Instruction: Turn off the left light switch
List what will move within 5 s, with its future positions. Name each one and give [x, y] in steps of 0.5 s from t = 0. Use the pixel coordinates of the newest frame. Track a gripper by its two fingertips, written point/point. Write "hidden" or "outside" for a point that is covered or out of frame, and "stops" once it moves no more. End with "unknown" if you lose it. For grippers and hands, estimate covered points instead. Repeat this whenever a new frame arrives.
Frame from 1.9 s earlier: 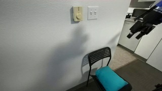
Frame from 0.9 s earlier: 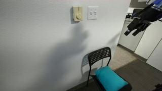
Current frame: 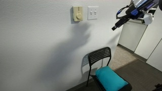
gripper: [118, 27]/[113, 29] [117, 26]/[112, 29] [107, 17]/[104, 23] [105, 17]/[103, 23] [100, 17]/[101, 24] [96, 9]/[98, 18] [93, 10]/[95, 19] [92, 13]/[93, 22] [91, 14]/[92, 22] [90, 13]/[92, 22] [88, 11]/[90, 19]

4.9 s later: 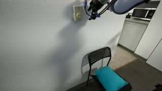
gripper: [88, 11]/[90, 19] [89, 11]/[90, 19] [92, 11]/[93, 19] [94, 15]/[95, 23] [94, 14]/[95, 22] [94, 13]/[95, 21] [92, 9]/[93, 17] [89, 10]/[90, 18] [90, 11]/[91, 19] [91, 11]/[91, 19] [91, 13]/[92, 21]

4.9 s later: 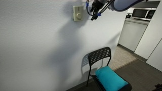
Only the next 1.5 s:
gripper: [91, 12]/[92, 20] [92, 14]/[92, 22] [92, 15]/[92, 22] [94, 17]/[95, 24]

